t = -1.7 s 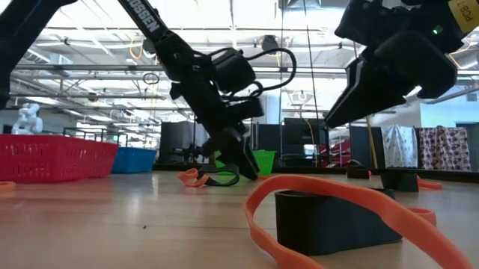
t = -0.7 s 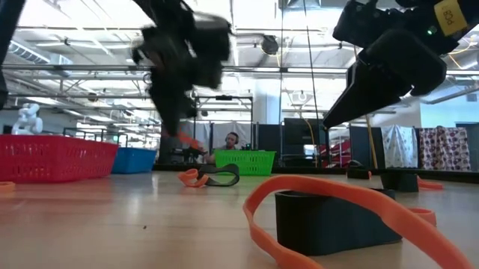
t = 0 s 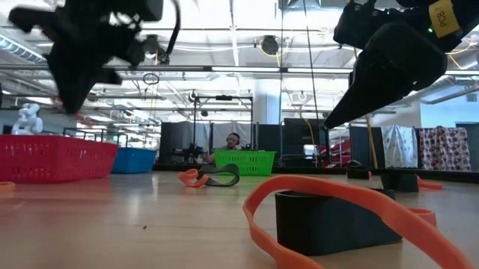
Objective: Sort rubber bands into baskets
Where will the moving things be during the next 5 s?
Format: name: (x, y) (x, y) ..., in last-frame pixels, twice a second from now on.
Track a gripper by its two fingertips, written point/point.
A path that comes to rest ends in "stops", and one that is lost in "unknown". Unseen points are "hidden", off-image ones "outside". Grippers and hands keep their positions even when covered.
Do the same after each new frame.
orange rubber band: (424, 184) (424, 184) (424, 184) (424, 184) (421, 183) (417, 183) (414, 182) (341, 146) (301, 106) (300, 94) (297, 97)
robot's left gripper: (71, 113)/(71, 113) (54, 142)/(50, 142) (45, 142)/(34, 141) (97, 98)/(90, 88) outside (232, 57)/(212, 42) (238, 39)/(217, 22) outside (250, 77)/(254, 65) (282, 94)/(287, 81) (287, 93)/(292, 81)
robot's right gripper: (327, 126)/(327, 126) (327, 126)/(326, 125) (327, 126)/(326, 125) (322, 127)/(323, 126) (373, 168)/(378, 163) (395, 174)/(400, 169) (396, 179)/(397, 179) (330, 138)/(330, 138) (283, 87)/(283, 87) stops

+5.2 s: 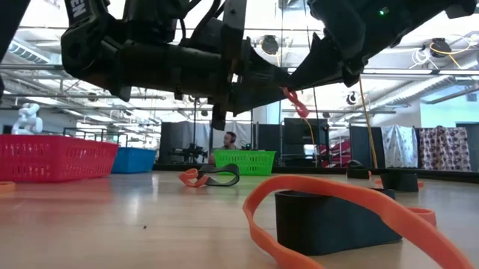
orange rubber band: (295, 99) (296, 103) (237, 110) (146, 114) (70, 123) (61, 123) hidden hidden hidden hidden hidden
orange rubber band: (360, 175) (360, 175) (360, 175) (360, 175) (360, 175) (360, 175) (360, 175) (360, 175) (359, 175) (353, 175) (349, 176)
robot's left gripper: (289, 90)/(295, 78) (293, 85)/(295, 81) (283, 97)/(283, 97) (134, 107)/(134, 107) (85, 121)/(85, 121) (77, 126)/(76, 126) (77, 126)/(75, 126) (137, 107)/(136, 104) (136, 104)/(133, 100) stops
robot's right gripper: (285, 90)/(285, 90) (285, 90)/(285, 90) (290, 98)/(294, 101) (296, 106)/(300, 108) (295, 105)/(299, 107) (296, 106)/(299, 108) (296, 108)/(300, 108) (320, 118)/(328, 116) (344, 158)/(353, 155) (339, 172)/(347, 171) (342, 175)/(346, 175)

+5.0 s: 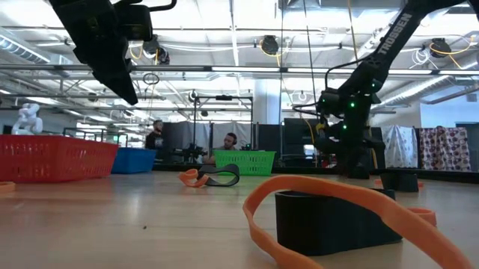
orange rubber band: (349, 176) (338, 161) (317, 114) (287, 74) (269, 72) (258, 86) (248, 97) (233, 99) (157, 92) (75, 119) (61, 125)
robot's left gripper: (137, 103)/(135, 99) (154, 89)/(151, 84) (181, 70)/(177, 60) (243, 70)/(242, 61) (255, 64)/(252, 56) (255, 74)/(253, 67) (254, 73)/(254, 72) (250, 84)/(250, 84) (175, 70)/(175, 70) (77, 119)/(77, 119) (73, 128)/(70, 128)
robot's right gripper: (342, 175)/(346, 175) (331, 153)/(331, 153) (315, 107)/(315, 107) (275, 44)/(275, 44) (257, 66)/(257, 66) (247, 60)/(247, 60) (247, 60)/(247, 60) (254, 81)/(253, 87) (256, 82)/(253, 90) stops

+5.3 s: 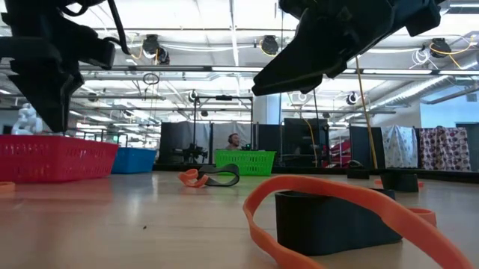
orange rubber band: (358, 228) (358, 228) (358, 228) (358, 228) (358, 228) (358, 228) (358, 228) (349, 224) (217, 128) (103, 118) (65, 129)
robot's left gripper: (64, 132)/(60, 132) (87, 126)/(82, 125) (188, 73)/(183, 65) (226, 86)/(212, 75) (301, 130)/(283, 120) (282, 180)/(264, 180) (281, 182)/(263, 182) (282, 170)/(278, 171) (213, 73)/(212, 72) (92, 101)/(92, 101) (65, 128)/(65, 128)
robot's right gripper: (257, 83)/(254, 91) (257, 83)/(254, 91) (278, 92)/(272, 101) (347, 96)/(323, 112) (347, 92)/(324, 107) (350, 93)/(326, 109) (350, 93)/(327, 108) (350, 93)/(326, 108) (351, 95)/(327, 109) (348, 92)/(324, 106) (324, 95)/(308, 104)

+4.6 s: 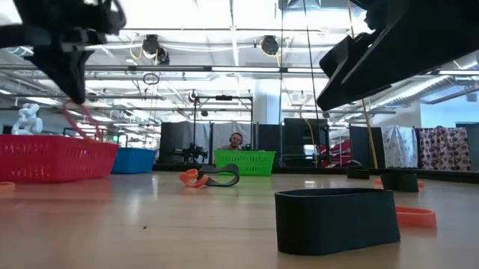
orange rubber band: (82, 122) (61, 131) hidden hidden hidden hidden hidden hidden hidden hidden hidden
orange rubber band: (193, 178) (193, 178) (193, 178) (193, 178) (193, 178) (193, 178) (193, 178) (192, 179) (178, 172) (116, 134) (62, 130)
robot's left gripper: (83, 103)/(83, 103) (62, 131)/(62, 131) (66, 135)/(65, 136) (72, 136)/(71, 138) (95, 129)/(90, 133) (181, 100)/(178, 99) (205, 167)/(202, 173) (198, 174)/(196, 180) (190, 177)/(190, 178) (131, 122)/(131, 122) (69, 125)/(69, 126)
robot's right gripper: (344, 92)/(321, 105) (324, 95)/(308, 104) (320, 96)/(305, 104) (278, 111)/(276, 113) (273, 115)/(272, 116) (277, 116)/(274, 119) (279, 119)/(276, 121) (273, 120)/(272, 122) (272, 119)/(271, 121) (272, 119)/(271, 122) (270, 116)/(269, 119)

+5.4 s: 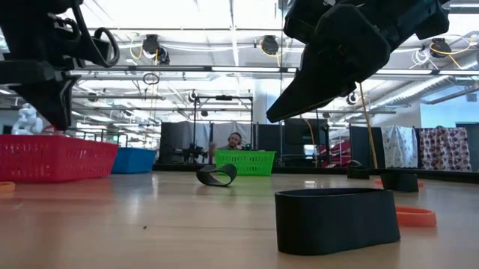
orange rubber band: (399, 183) (399, 183) (399, 183) (399, 183) (393, 180) (361, 168) (330, 155) (321, 153) (326, 158) (330, 160) (332, 158)
robot's left gripper: (68, 127)/(64, 130) (76, 124)/(70, 130) (96, 123)/(88, 129) (100, 123)/(93, 128) (103, 122)/(97, 127) (105, 122)/(99, 127) (186, 85)/(178, 79) (259, 114)/(260, 115) (305, 123)/(310, 133) (310, 128)/(314, 138) (311, 130)/(314, 139)
robot's right gripper: (270, 116)/(269, 119) (280, 127)/(279, 129) (352, 172)/(358, 167) (363, 191)/(372, 187) (367, 178)/(378, 176) (383, 193)/(389, 192) (339, 164)/(339, 164) (297, 118)/(297, 118) (321, 136)/(321, 136) (325, 138)/(325, 138) (323, 129)/(323, 129)

